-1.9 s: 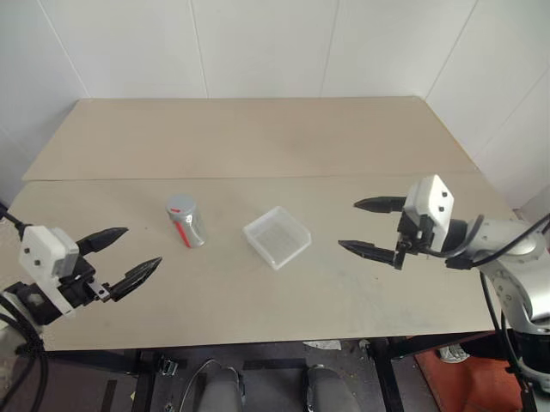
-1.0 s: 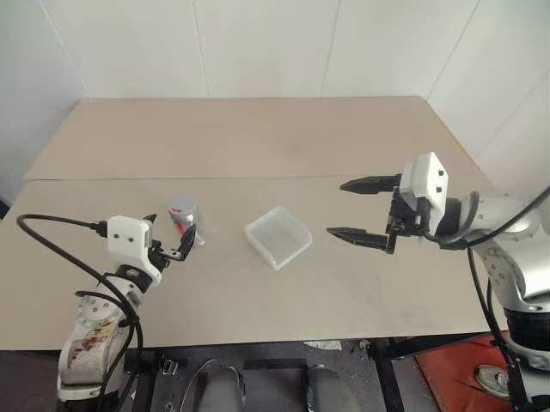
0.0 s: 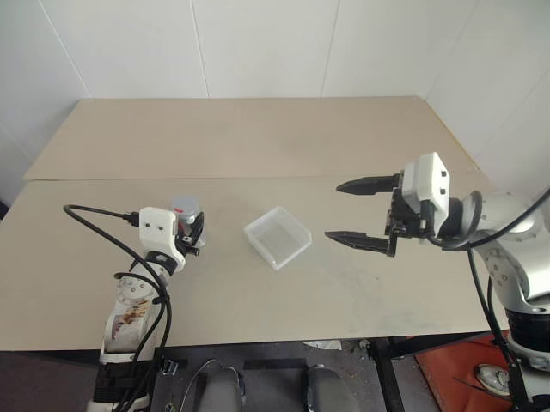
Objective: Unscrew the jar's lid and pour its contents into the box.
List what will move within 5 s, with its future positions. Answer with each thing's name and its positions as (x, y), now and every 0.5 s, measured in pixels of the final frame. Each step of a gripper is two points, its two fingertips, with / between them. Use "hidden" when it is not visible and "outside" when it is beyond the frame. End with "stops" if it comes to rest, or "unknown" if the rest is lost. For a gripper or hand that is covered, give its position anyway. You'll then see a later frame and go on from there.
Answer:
silver jar with red stripe: (190, 224) (202, 209) (232, 200) (246, 197) (252, 216) (251, 224) (231, 206) (238, 206) (237, 206) (236, 205) (233, 205)
gray lid with red mark: (185, 207) (197, 187) (228, 173) (242, 171) (249, 189) (248, 197) (228, 181) (235, 181) (233, 181) (232, 180) (228, 179)
left gripper: (172, 210)/(203, 212) (198, 191)/(217, 203) (237, 179)/(247, 199) (250, 176)/(259, 197) (259, 193)/(264, 220) (258, 201)/(262, 231) (238, 185)/(246, 208) (244, 185)/(252, 207) (242, 185)/(250, 207) (241, 185)/(248, 208) (237, 184)/(245, 207)
right gripper: (335, 189)/(324, 233) (299, 158)/(282, 201) (241, 139)/(218, 177) (236, 148)/(211, 178) (231, 172)/(222, 205) (219, 181)/(223, 220) (257, 146)/(240, 188) (226, 142)/(199, 174) (226, 151)/(200, 182) (226, 159)/(201, 190) (224, 156)/(202, 190)

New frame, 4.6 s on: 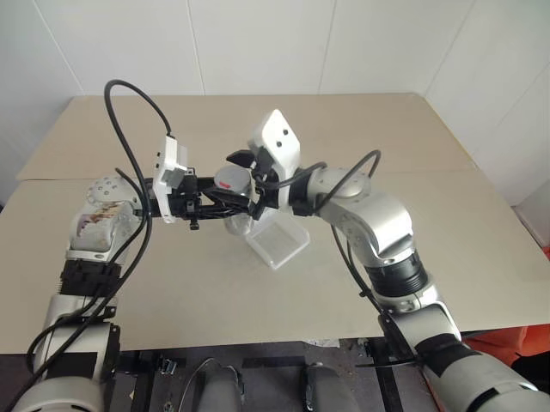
silver jar with red stripe: (236, 205) (232, 205) (227, 204) (223, 205) (219, 204) (220, 208) (225, 208) stops
gray lid with red mark: (232, 180) (227, 179) (222, 178) (218, 178) (214, 178) (214, 183) (220, 182) stops
left gripper: (241, 185)/(248, 208) (237, 184)/(244, 207) (233, 183)/(240, 207) (230, 183)/(237, 207) (226, 182)/(234, 206) (227, 187)/(234, 211) (233, 185)/(241, 210) stops
right gripper: (226, 158)/(201, 190) (224, 155)/(202, 190) (222, 153)/(202, 190) (219, 153)/(200, 191) (233, 154)/(215, 191) (264, 139)/(243, 173) (239, 138)/(220, 179) (209, 145)/(189, 185) (209, 148)/(189, 185) (227, 148)/(208, 186) (248, 144)/(228, 180)

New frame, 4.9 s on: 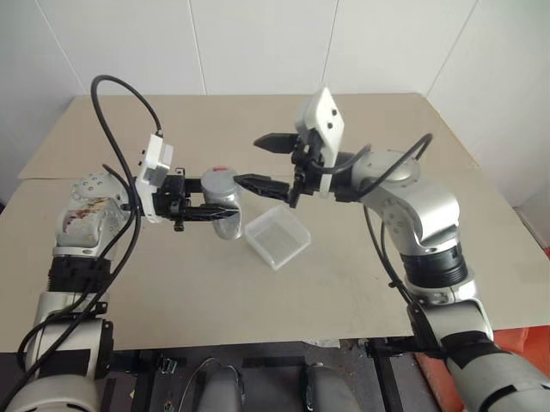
silver jar with red stripe: (224, 208) (226, 208) (227, 208) (227, 208) (225, 207) (224, 207) (225, 207) (225, 208) (225, 207) (227, 219) (221, 209)
gray lid with red mark: (220, 181) (221, 181) (222, 181) (221, 180) (220, 180) (220, 180) (220, 180) (221, 180) (221, 179) (247, 137) (335, 184)
left gripper: (231, 186)/(239, 211) (233, 186)/(241, 211) (234, 186)/(242, 211) (233, 185)/(241, 210) (231, 185)/(238, 210) (230, 185)/(238, 210) (231, 186)/(238, 211) (231, 186)/(239, 211) (232, 185)/(240, 209) (235, 200)/(242, 224) (229, 191)/(237, 215)
right gripper: (253, 143)/(233, 179) (227, 148)/(208, 188) (210, 151)/(192, 191) (207, 153)/(189, 192) (222, 158)/(205, 197) (237, 164)/(221, 203) (237, 165)/(221, 205) (222, 162)/(204, 201) (214, 166)/(199, 194) (235, 126)/(223, 148) (326, 178)/(315, 187)

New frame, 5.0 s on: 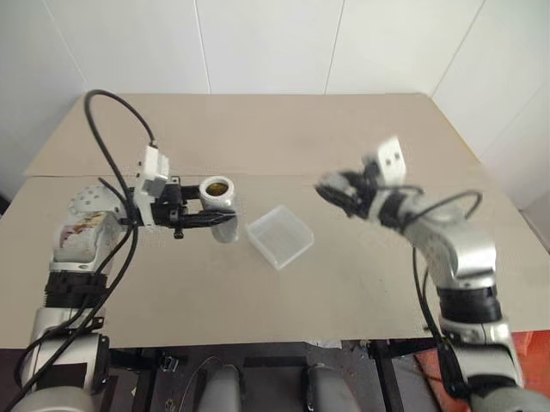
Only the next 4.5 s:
silver jar with red stripe: (221, 209) (223, 182) (267, 181) (275, 180) (248, 164) (220, 147) (250, 142) (291, 177) (237, 154) (216, 185)
gray lid with red mark: (335, 184) (366, 229) (372, 231) stops
left gripper: (229, 191)/(237, 215) (226, 167)/(240, 186) (275, 182)/(285, 189) (281, 184)/(291, 189) (247, 159)/(263, 171) (213, 135)/(234, 153) (253, 133)/(266, 138) (299, 184)/(308, 185) (232, 145)/(252, 156) (206, 176)/(233, 184)
right gripper: (326, 178)/(315, 187) (360, 221)/(345, 227) (338, 206)/(322, 221) (333, 197)/(316, 216) (340, 199)/(323, 220) (347, 201)/(329, 223) (347, 194)/(329, 217) (348, 186)/(328, 209) (345, 189)/(327, 212) (345, 190)/(327, 214)

